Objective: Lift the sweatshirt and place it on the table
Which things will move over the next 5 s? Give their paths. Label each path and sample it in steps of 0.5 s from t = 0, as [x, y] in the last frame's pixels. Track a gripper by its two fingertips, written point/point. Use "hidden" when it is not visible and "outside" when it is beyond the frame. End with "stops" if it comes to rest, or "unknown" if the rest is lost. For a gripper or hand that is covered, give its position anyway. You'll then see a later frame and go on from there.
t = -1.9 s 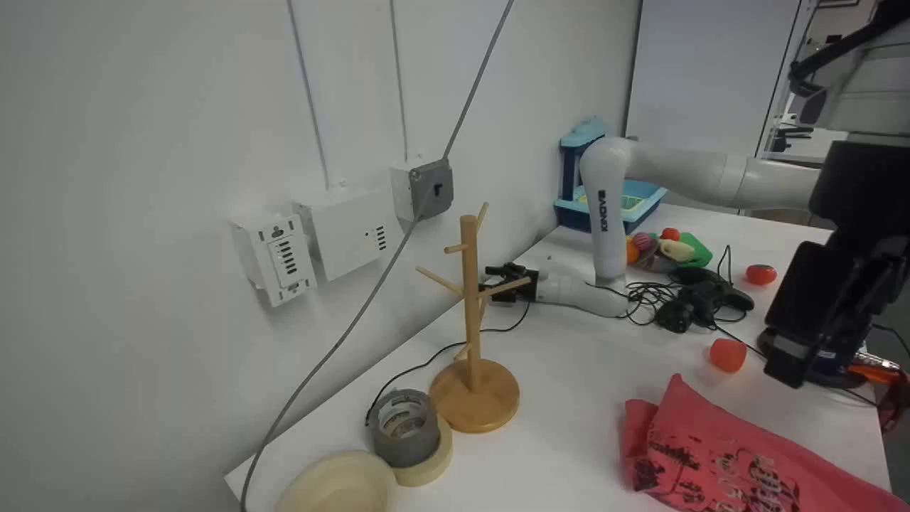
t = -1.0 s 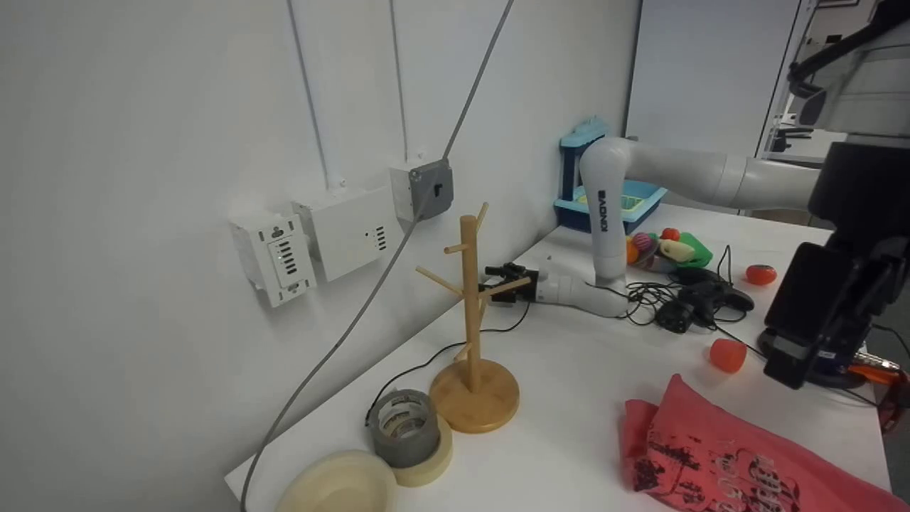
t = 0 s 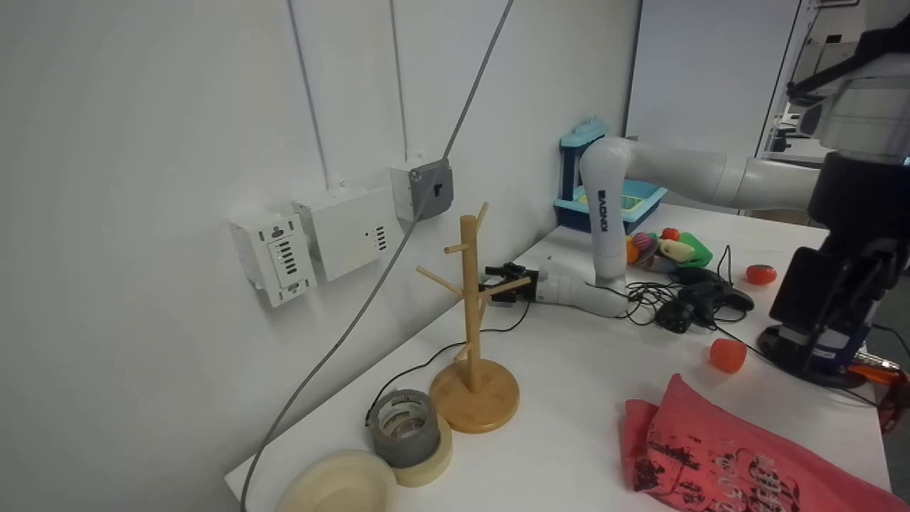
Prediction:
gripper: [839, 334]/[790, 362] [875, 337]/[822, 362] [877, 342]/[824, 367] outside/[865, 416] outside [878, 401]/[836, 431] [797, 371]/[754, 394] [809, 405]/[763, 424] [810, 428]/[763, 442] [793, 443]/[758, 453] [764, 446]/[756, 448]

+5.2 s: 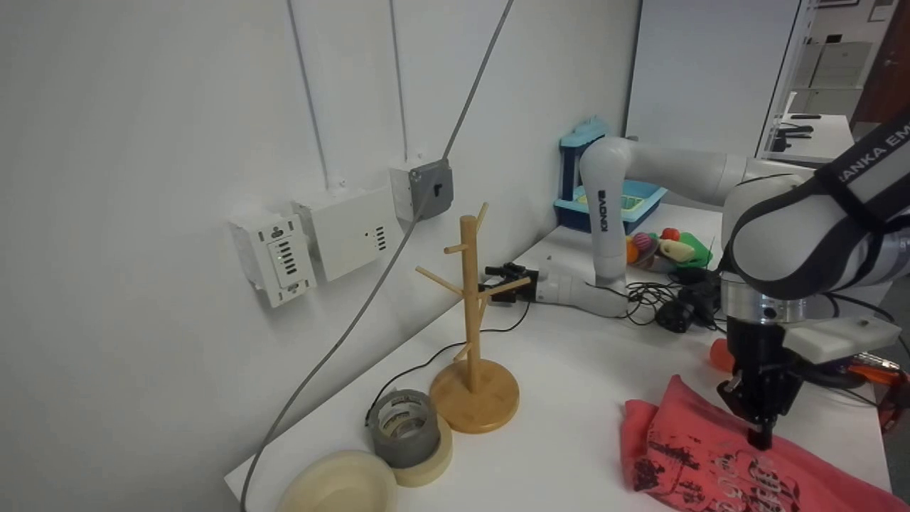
red printed sweatshirt: [742, 466] [742, 466] [742, 467] [742, 468] [742, 468] [740, 465] [732, 451] [732, 426] [781, 415] [775, 320] [778, 271]
gripper: [761, 447]/[760, 447] [776, 445]/[759, 452] [777, 422]/[739, 439] [755, 431]/[734, 441] [742, 435]/[741, 436] [737, 429]/[736, 429] [709, 378]/[709, 378] [736, 317]/[735, 318] [802, 231]/[802, 232] outside outside

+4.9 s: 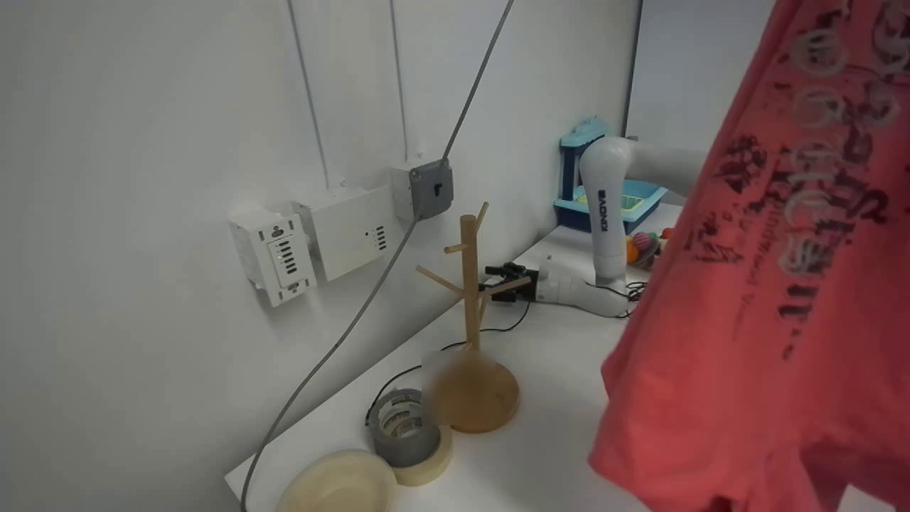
red printed sweatshirt: [782, 279] [749, 224] [765, 289] [697, 285] [628, 318] [641, 353] [703, 427] [723, 476] [724, 484] stops
gripper: outside outside outside [743, 31]/[742, 32] [657, 75]/[655, 76] [659, 147]/[657, 148] [782, 296]/[781, 296] [892, 395]/[888, 397] outside/[877, 413] [901, 352]/[838, 390] [900, 322]/[844, 364]

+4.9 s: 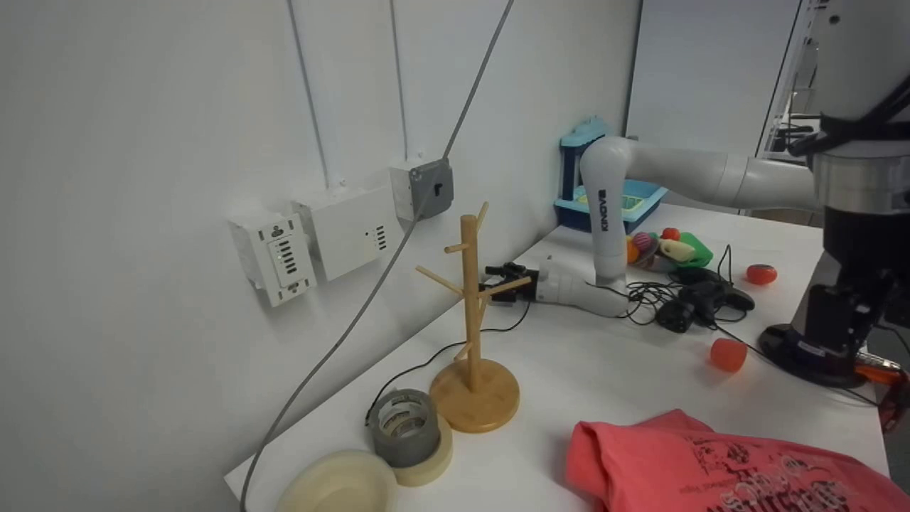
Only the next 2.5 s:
gripper: [898, 326]/[841, 367] outside/[874, 356] outside/[902, 345] stops

